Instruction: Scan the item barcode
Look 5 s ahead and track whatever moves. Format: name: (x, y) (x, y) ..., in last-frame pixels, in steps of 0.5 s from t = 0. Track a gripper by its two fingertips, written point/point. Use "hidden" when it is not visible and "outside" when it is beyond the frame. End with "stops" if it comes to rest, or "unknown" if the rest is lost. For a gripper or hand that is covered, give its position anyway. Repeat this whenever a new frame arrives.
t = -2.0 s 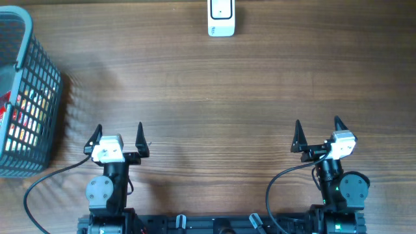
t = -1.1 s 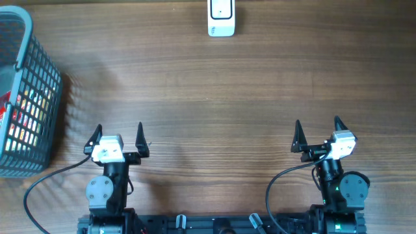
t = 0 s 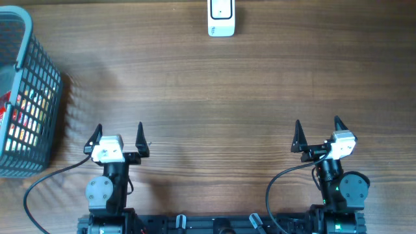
robot's left gripper: (103, 125)/(139, 123) (157, 147)/(183, 188) (86, 95)/(141, 129) outside outside outside outside outside/(22, 101) (8, 124)/(33, 102) outside/(20, 102) (4, 119)/(18, 109)

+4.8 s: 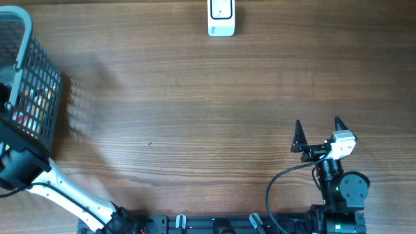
red candy bag: hidden (5, 99) hidden (70, 33) (137, 78) (192, 115) stops
robot's left gripper: outside/(23, 104) (8, 113)/(8, 113) outside (75, 44)/(75, 43) (177, 98)/(181, 98) (150, 76)/(178, 74) (25, 52)/(67, 31) outside outside/(2, 112) outside/(19, 122) outside/(11, 137)

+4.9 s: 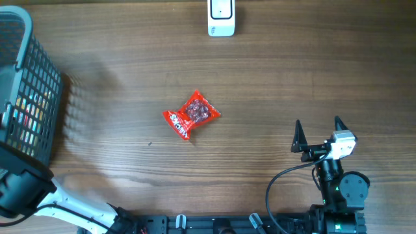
large yellow wipes pack: (23, 118) (24, 119) (19, 104) (10, 81) (5, 76) (20, 96) (21, 98) (21, 98) (21, 98) (22, 94) (22, 90)
robot's left gripper: outside/(10, 136) (4, 156)/(13, 138) (8, 144)/(8, 144) outside outside outside outside (0, 116)/(13, 86) (6, 127)/(10, 96) (17, 112)/(20, 89) (21, 106)/(23, 87)

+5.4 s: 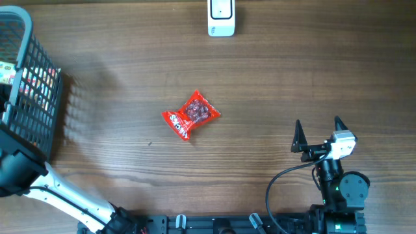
red candy bag: (192, 115) (192, 115) (192, 115) (192, 115) (209, 123) (220, 129) stops
large yellow wipes pack: (22, 86) (22, 88) (1, 60) (88, 60) (171, 97) (189, 105) stops
robot's left gripper: (24, 99)/(24, 96) (17, 95)/(17, 95) outside (83, 64)/(83, 64) (175, 100)/(177, 99) (134, 87)/(157, 66) outside outside outside/(12, 127) (12, 165)/(26, 134) (12, 162)/(22, 138)

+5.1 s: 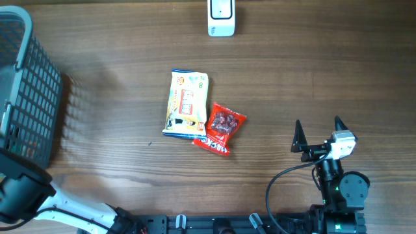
small teal tissue pack: (11, 151) (11, 151) (11, 151) hidden (97, 57) (169, 99) (178, 102) stops
robot's left gripper: (9, 166)/(19, 142) (10, 166)/(17, 145) (13, 155)/(14, 154) outside (113, 61)/(114, 60) (166, 99)/(170, 97) (151, 91)/(171, 82) outside/(3, 40) outside (17, 161)/(27, 130) (29, 164)/(39, 135)

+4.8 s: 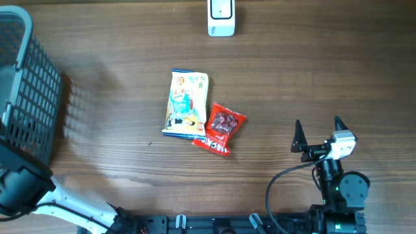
small teal tissue pack: (180, 103) (180, 103) (180, 103) (180, 103) (176, 105) (166, 107) (159, 108) stops
small orange tissue pack: (23, 150) (23, 150) hidden (83, 36) (146, 75) (192, 106) stops
robot's left gripper: (26, 165)/(37, 135) (30, 152)/(35, 140) outside (63, 46)/(65, 41) (188, 90)/(194, 88) (168, 104)/(198, 94) (66, 85)/(97, 55) (29, 100)/(58, 63) stops
robot's right gripper: (298, 120)/(334, 117) (298, 120)/(334, 117) (298, 120)/(334, 117) (298, 120)/(334, 117) (298, 120)/(334, 117) (298, 120)/(334, 117) (298, 120)/(334, 117) (298, 120)/(334, 117) (295, 122)/(326, 111) (314, 135)/(311, 116) (234, 95)/(256, 90)

